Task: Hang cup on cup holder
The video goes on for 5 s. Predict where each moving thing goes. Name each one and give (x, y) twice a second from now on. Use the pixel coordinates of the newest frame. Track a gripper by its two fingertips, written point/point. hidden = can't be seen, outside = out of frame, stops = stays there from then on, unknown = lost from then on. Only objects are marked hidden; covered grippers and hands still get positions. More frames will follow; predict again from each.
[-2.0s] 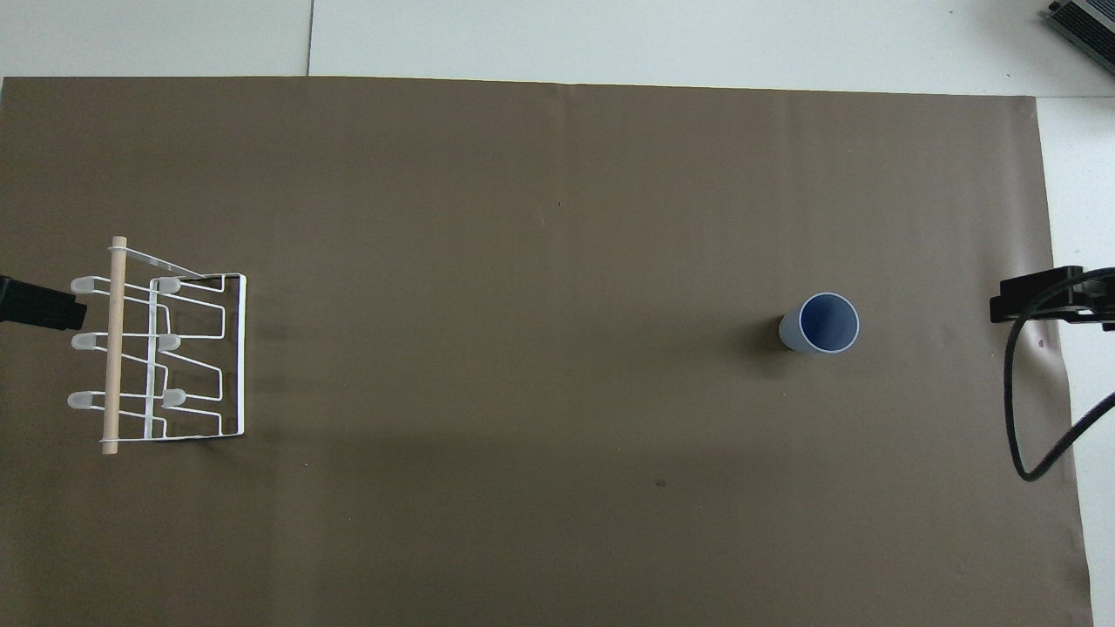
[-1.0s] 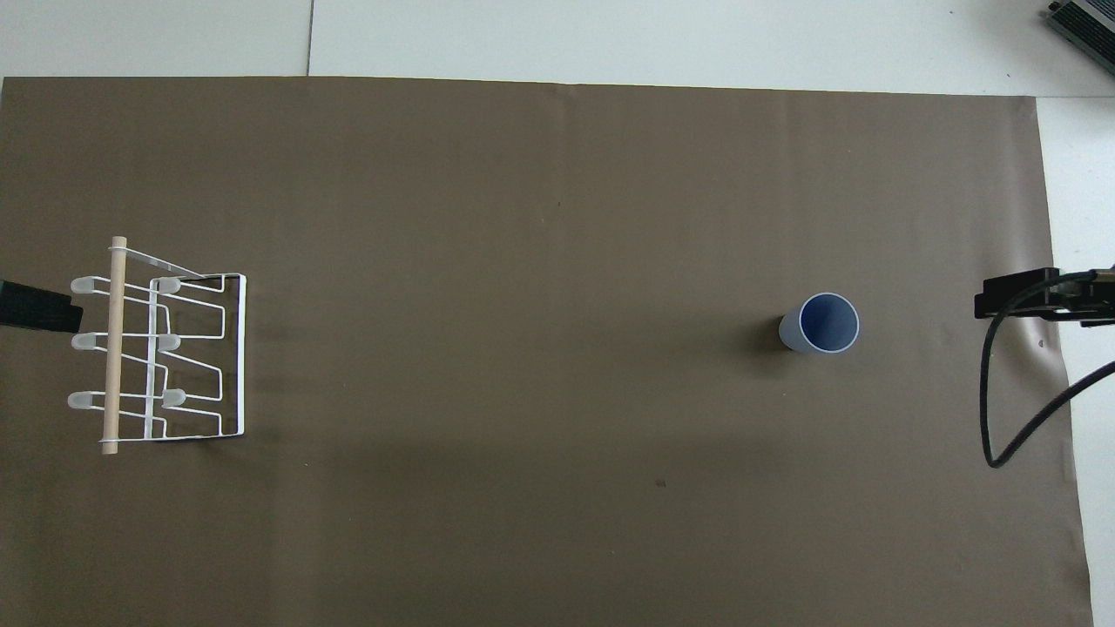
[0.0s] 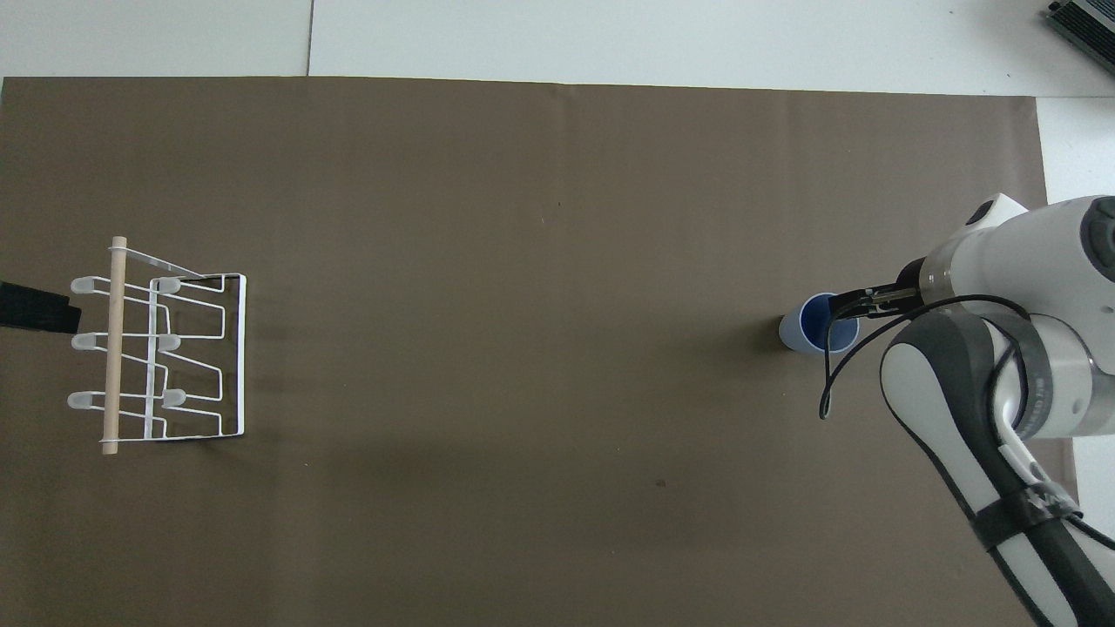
blue cup: (819, 324) (819, 324) (819, 324) (819, 320) (817, 303) (773, 267) (700, 257) (619, 276) (528, 274) (516, 275) (517, 275)
robot's left gripper: (64, 318)/outside (64, 318)/outside (64, 318)/outside (64, 318)/outside (65, 319)/outside (67, 327)/outside (100, 328)/outside (168, 334)/(88, 292) (245, 371)/(202, 282) (329, 411)/(312, 307) (372, 386)/(354, 284)
robot's right gripper: (904, 301)/(837, 309) (891, 301)/(828, 313) (872, 305)/(836, 314) (849, 310)/(846, 311) (851, 293)/(848, 294) (812, 261)/(809, 261) (745, 261)/(743, 260) (670, 299)/(669, 298) (564, 294)/(564, 292) stops

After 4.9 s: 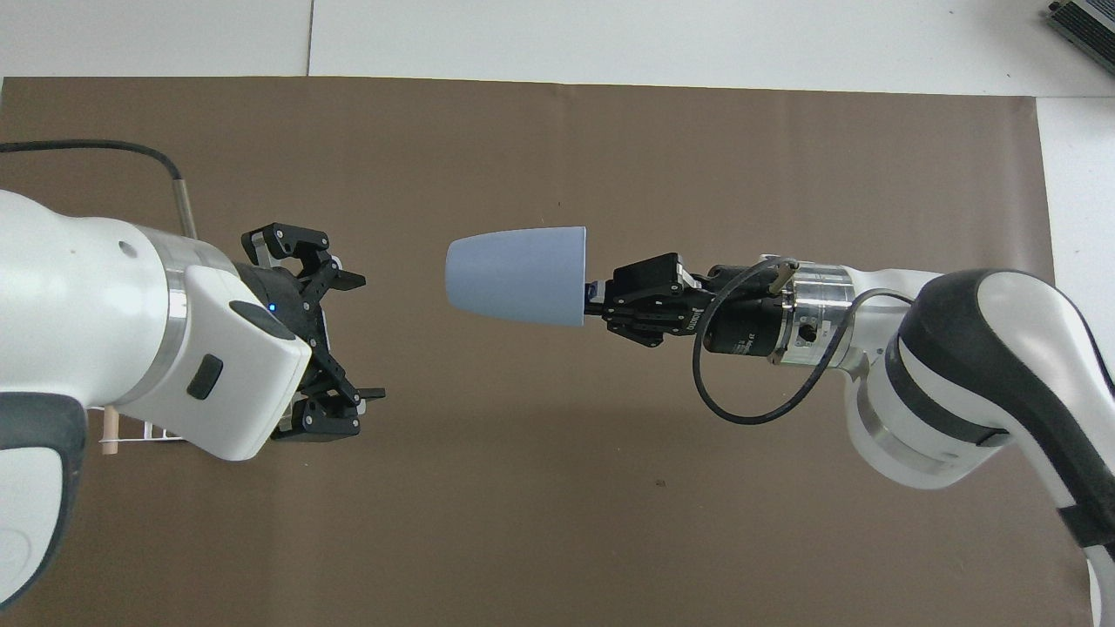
blue cup: (517, 275) (517, 275) (509, 280) (499, 290) (491, 303) (490, 316) (499, 323) (503, 331) (515, 345) (483, 348) (397, 369)
robot's left gripper: (369, 388)/(351, 286) (408, 384)/(380, 284) (465, 381)/(432, 286) (456, 353)/(421, 260) (480, 368)/(448, 272) (483, 376)/(453, 280) (494, 384)/(465, 286) (495, 376)/(472, 296) (509, 393)/(486, 315) (481, 388)/(457, 313) (383, 413)/(360, 343)
robot's right gripper: (558, 297)/(559, 295) (558, 298)/(558, 296) (549, 303)/(549, 300) (547, 305)/(547, 303) (527, 323)/(526, 321) (531, 328)/(530, 327) (539, 333)/(538, 331) (541, 338)/(541, 337) (547, 335)/(545, 323) (613, 336)/(602, 311) (725, 311)/(685, 303)

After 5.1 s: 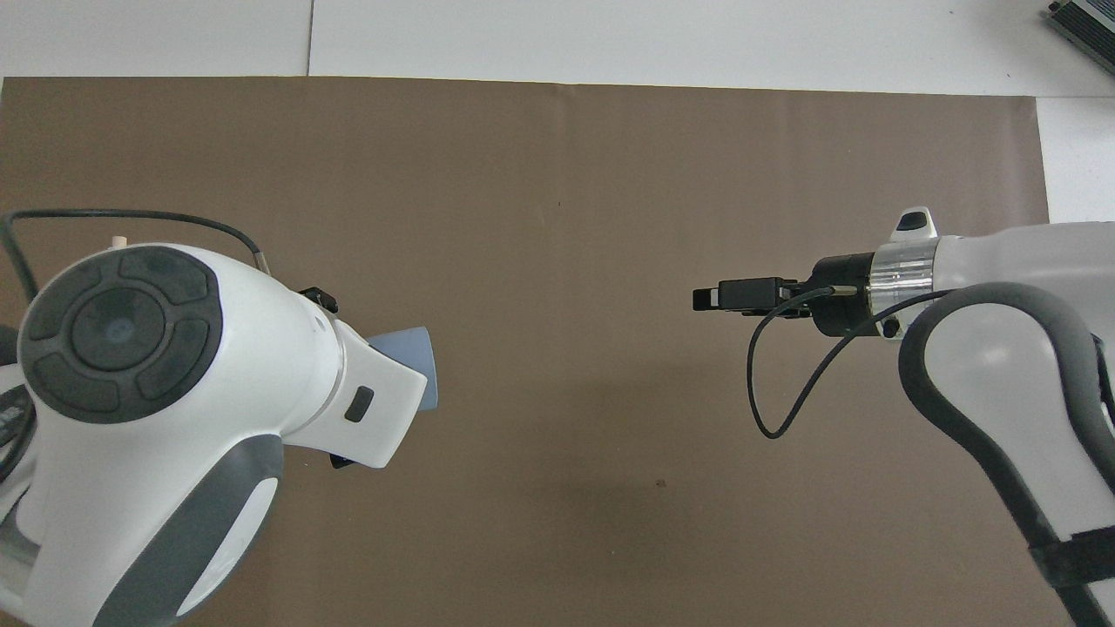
blue cup: (383, 373) hidden hidden hidden (171, 265) (154, 260) (134, 252) (126, 250) (133, 262) (136, 270) (144, 275)
robot's left gripper: (367, 415)/(344, 346) (257, 387)/(234, 317) (221, 353)/(211, 283) (213, 359)/(200, 291) (157, 321)/(153, 250) (129, 292)/(133, 224) (98, 278)/(101, 212) (99, 277)/(102, 213) (104, 288)/(109, 225) (106, 297)/(112, 234) (114, 299)/(120, 238)
robot's right gripper: (742, 304)/(697, 299) (826, 289)/(761, 290) (957, 298)/(881, 292) (1050, 304)/(961, 294) (1072, 311)/(978, 301) (1071, 310)/(976, 301) (1069, 310)/(970, 301) (1065, 311)/(967, 302) stops

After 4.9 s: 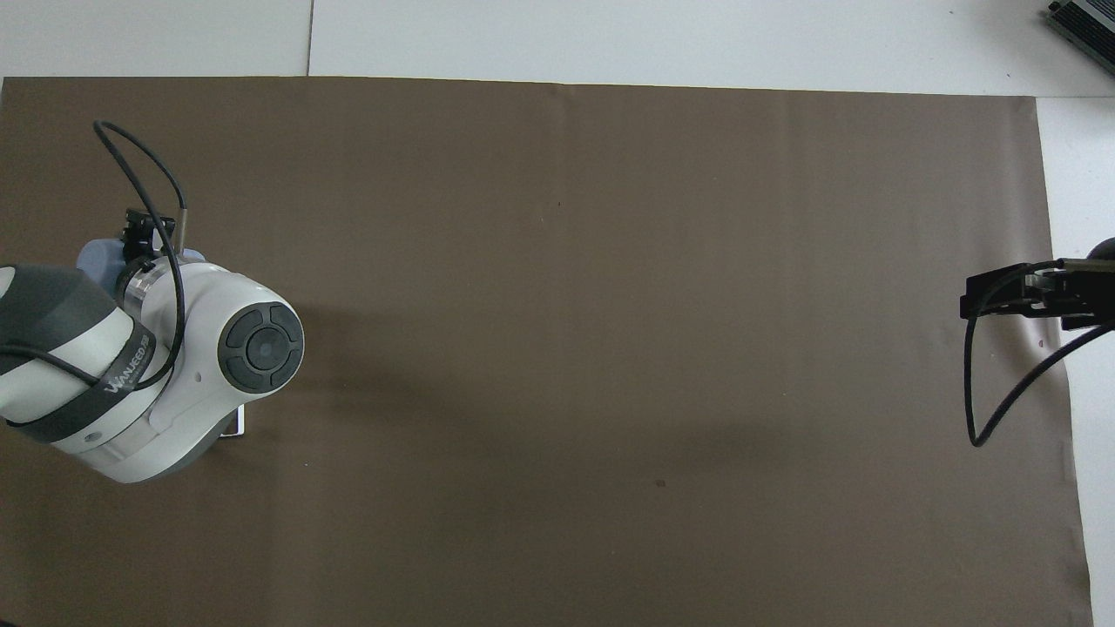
blue cup: (141, 273) (163, 287) (190, 296) (202, 299) stops
robot's left gripper: (111, 298)/(117, 236) (133, 312)/(140, 252) (131, 320)/(139, 246) (145, 342)/(122, 263) (147, 358)/(87, 287) (173, 359)/(84, 334) (147, 317)/(47, 301) (132, 303)/(31, 289) (132, 304)/(28, 296) (132, 304)/(28, 296) (117, 302)/(13, 297)
robot's right gripper: (1063, 318)/(968, 306) (1062, 320)/(967, 308) (1063, 320)/(967, 309) (1062, 321)/(966, 310) (1061, 322)/(966, 311) (1061, 322)/(966, 311) (1078, 308)/(979, 296) (1076, 310)/(977, 299) (1093, 320)/(991, 308) stops

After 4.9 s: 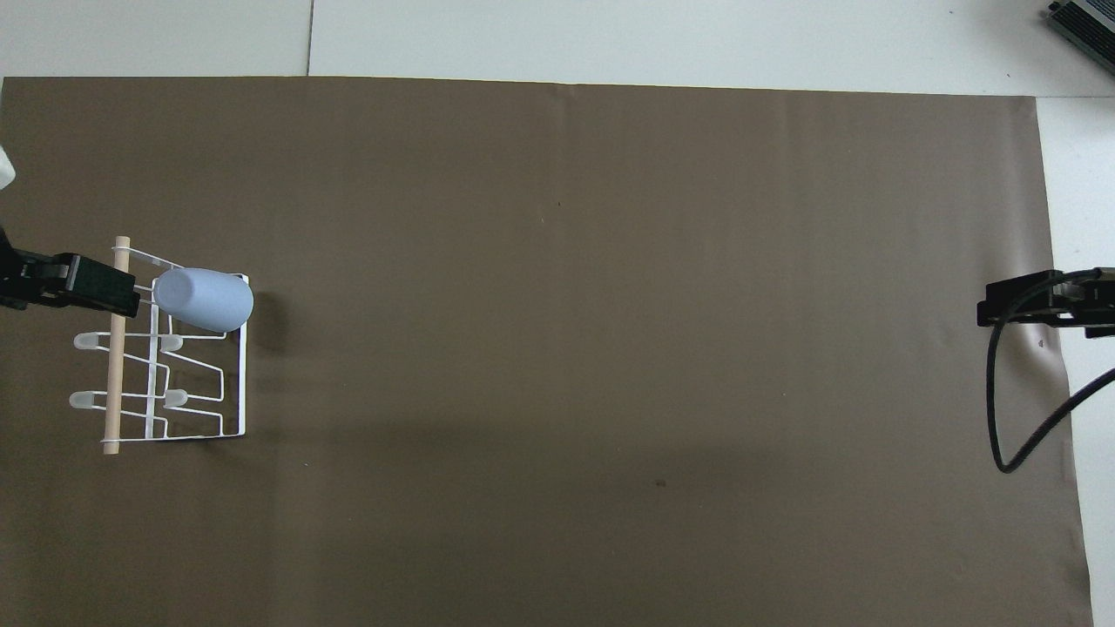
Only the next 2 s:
robot's left gripper: (126, 303)/(22, 296) (96, 301)/outside (112, 302)/(7, 297) stops

